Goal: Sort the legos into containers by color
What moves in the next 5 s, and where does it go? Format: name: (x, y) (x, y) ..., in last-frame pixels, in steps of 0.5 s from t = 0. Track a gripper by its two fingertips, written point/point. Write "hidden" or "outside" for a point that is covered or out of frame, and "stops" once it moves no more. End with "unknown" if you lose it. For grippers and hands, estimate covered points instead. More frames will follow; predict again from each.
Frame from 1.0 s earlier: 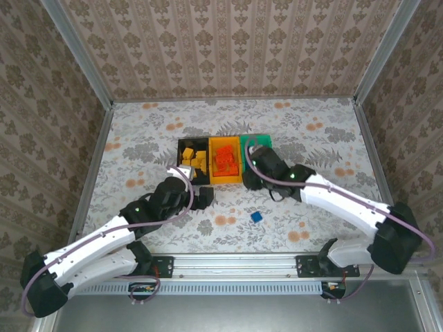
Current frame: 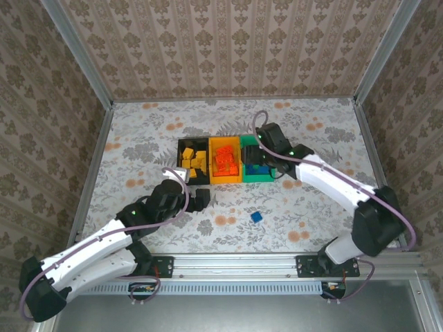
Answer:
blue lego brick: (256, 217) (256, 217) hidden hidden hidden hidden hidden hidden (260, 160) stops
robot's left gripper: (182, 187)/(206, 190) (182, 186)/(205, 190) (181, 186)/(205, 189) (180, 187)/(204, 189) (180, 188)/(204, 189) (180, 188)/(203, 190) (179, 188)/(202, 189) (165, 174)/(192, 175) (125, 152)/(151, 146) (129, 159)/(153, 158) (129, 159)/(153, 157)
robot's right gripper: (245, 154)/(262, 154) (246, 208)/(263, 202) (250, 218)/(263, 212) (252, 215)/(259, 211) (250, 181)/(259, 179) (252, 153)/(261, 152) (247, 153)/(264, 152) (255, 150)/(280, 150) (269, 152)/(294, 156) (278, 150)/(304, 156) (284, 151)/(310, 155)

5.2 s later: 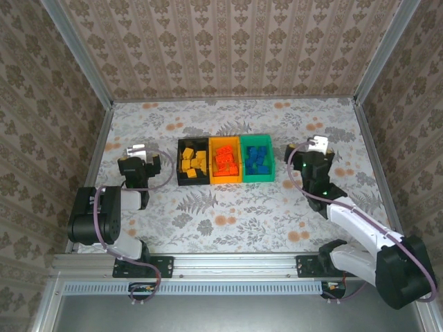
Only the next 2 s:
robot's right gripper: (294, 145)/(321, 150) (303, 155)/(328, 158) stops

